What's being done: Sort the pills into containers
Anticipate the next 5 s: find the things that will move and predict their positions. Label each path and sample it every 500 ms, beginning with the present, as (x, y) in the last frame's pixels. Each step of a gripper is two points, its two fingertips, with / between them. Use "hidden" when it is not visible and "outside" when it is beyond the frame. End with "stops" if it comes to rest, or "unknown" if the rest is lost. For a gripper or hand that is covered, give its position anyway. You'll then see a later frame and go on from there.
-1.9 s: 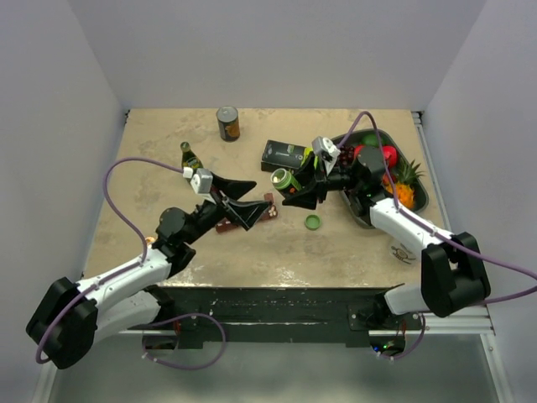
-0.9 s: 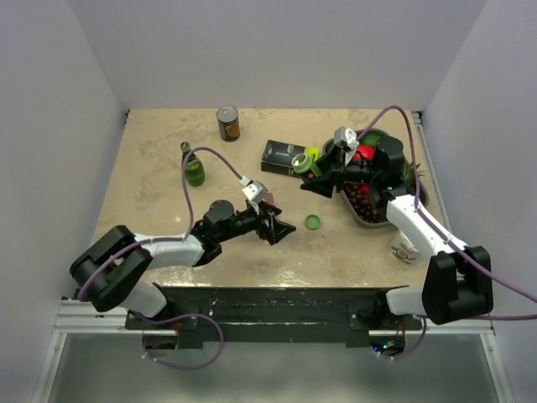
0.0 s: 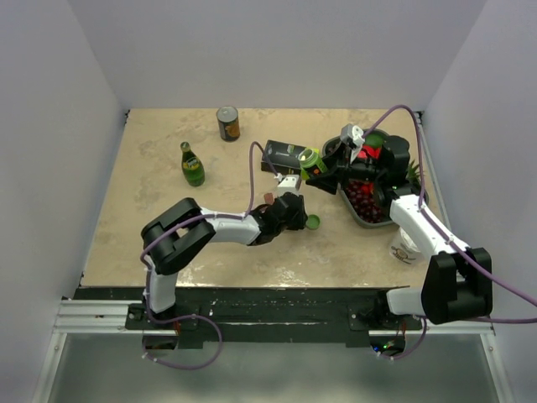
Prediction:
green bottle cap: (312, 222) (314, 221) (309, 218) (308, 220) (308, 220) hidden hidden hidden hidden (277, 242) (273, 245)
robot's left gripper: (300, 216)/(307, 216) (300, 214)/(308, 215) (296, 217)/(304, 219) (290, 224)/(299, 227) (287, 220)/(308, 224) (303, 222)/(323, 213) (300, 229)/(318, 219) (305, 224)/(314, 218) (299, 230)/(304, 228) (277, 249)/(281, 248) (264, 252)/(280, 246)

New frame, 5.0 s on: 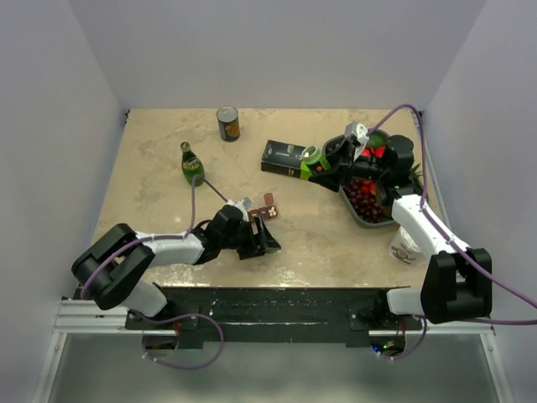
green pill bottle: (316, 161) (316, 161) (316, 161) (316, 161) (316, 163) (307, 173) (291, 191) (284, 198) (279, 202) stops
green bottle cap: (273, 245) (272, 245) hidden hidden hidden (258, 197) (258, 190) (263, 195) (265, 198) stops
robot's left gripper: (263, 252)/(279, 246) (251, 237)/(270, 242) (262, 237)/(279, 249) (264, 240)/(277, 250) (266, 241)/(277, 250) (255, 197)/(262, 199) (257, 189)/(259, 188) (260, 196)/(262, 194) (262, 197)/(265, 195) (261, 194)/(267, 193) (264, 194)/(271, 194)
robot's right gripper: (309, 176)/(312, 163) (309, 176)/(312, 163) (309, 177)/(312, 164) (309, 177)/(312, 164) (309, 178)/(312, 164) (302, 188)/(305, 174) (287, 205)/(288, 191) (281, 212)/(281, 197) (276, 217)/(276, 202) stops

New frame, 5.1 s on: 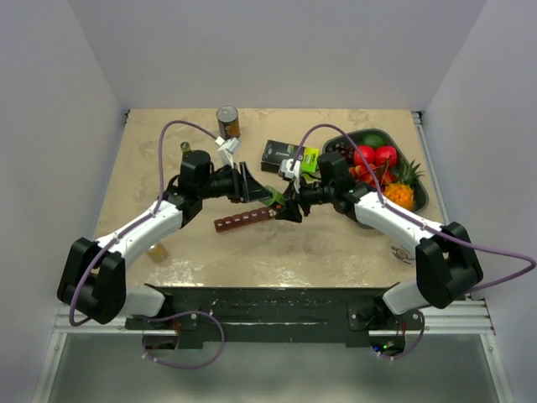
green pill bottle: (277, 201) (276, 202) (274, 203) (272, 202) (272, 202) (273, 202) (274, 203) (274, 203) (270, 217) (264, 218) (261, 213)
green bottle cap: (268, 195) (270, 196) (268, 198) (265, 197) (266, 198) (267, 197) (268, 198) (268, 198) (264, 211) (256, 212) (253, 208)
robot's left gripper: (264, 194)/(272, 195) (267, 195)/(274, 200) (265, 190)/(272, 204) (250, 182)/(262, 197) (249, 184)/(262, 192) (257, 191)/(269, 195) (264, 191)/(272, 194) (265, 194)/(272, 198) (265, 204)/(266, 217) (257, 191)/(262, 217) (243, 177)/(258, 192)
robot's right gripper: (274, 216)/(277, 203) (273, 221)/(275, 210) (270, 222)/(270, 210) (269, 221)/(268, 208) (271, 220)/(269, 207) (271, 220)/(270, 207) (271, 219)/(271, 206) (271, 220)/(271, 207) (266, 236)/(263, 225) (261, 237)/(257, 224) (261, 231)/(258, 217)

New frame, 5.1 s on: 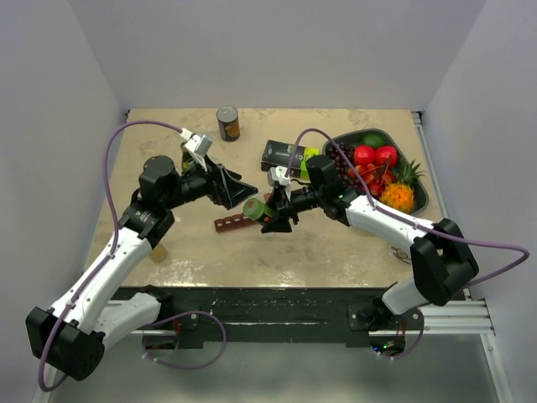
green bottle cap: (253, 207) (257, 206) (257, 206) (258, 207) (262, 209) (259, 205) (258, 204) (259, 204) (260, 204) (262, 204) (265, 205)
robot's left gripper: (241, 177)/(257, 188) (246, 199)/(264, 196) (248, 200)/(265, 197) (254, 201)/(264, 201) (262, 202)/(268, 211) (252, 186)/(263, 210) (239, 185)/(257, 194) (243, 198)/(262, 201) (254, 204)/(265, 206) (264, 207)/(267, 221) (255, 200)/(261, 225)

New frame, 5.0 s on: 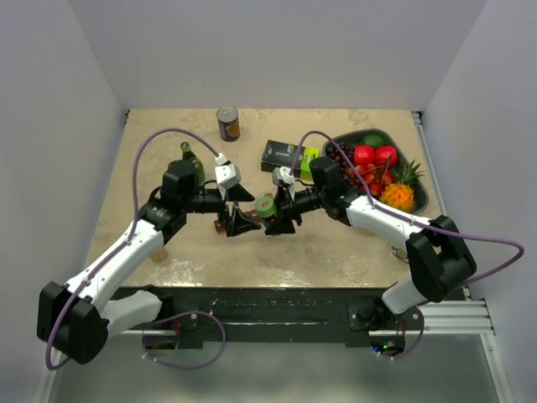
robot's left gripper: (255, 200)/(261, 225) (248, 195)/(265, 202) (253, 197)/(273, 200) (260, 198)/(274, 201) (260, 197)/(273, 203) (259, 200)/(266, 210) (248, 197)/(261, 216) (237, 185)/(258, 194) (248, 204)/(270, 206) (253, 205)/(269, 207) (260, 207)/(269, 216)

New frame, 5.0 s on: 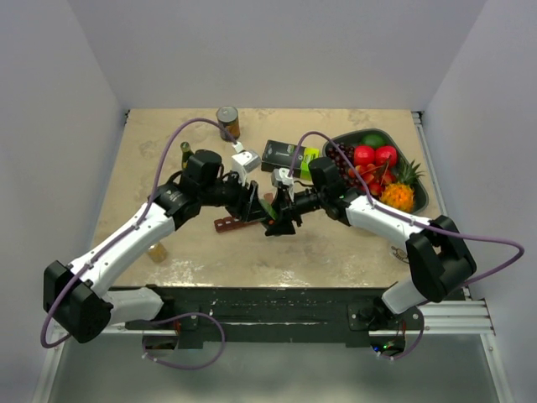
green pill bottle: (268, 213) (267, 216) (266, 212) (266, 212) (266, 212) (267, 212) (267, 212) (264, 216) (258, 223) (215, 216) (177, 209)
green bottle cap: (263, 207) (263, 210) (263, 207) (262, 207) (262, 207) (263, 207) (262, 207) (258, 210) (252, 214) (242, 213) hidden
robot's left gripper: (260, 207)/(269, 216) (257, 200)/(267, 225) (234, 186)/(254, 204) (245, 202)/(264, 214) (249, 206)/(268, 217) (260, 200)/(274, 208) (261, 204)/(271, 211) (261, 206)/(269, 218) (252, 210)/(260, 221) (205, 202)/(221, 205) (147, 200)/(163, 194)
robot's right gripper: (265, 231)/(263, 218) (265, 232)/(263, 219) (265, 231)/(263, 218) (265, 231)/(263, 218) (265, 230)/(263, 217) (265, 230)/(263, 217) (265, 230)/(263, 217) (264, 234)/(260, 220) (266, 237)/(261, 212) (276, 217)/(278, 192) (280, 209)/(284, 184)

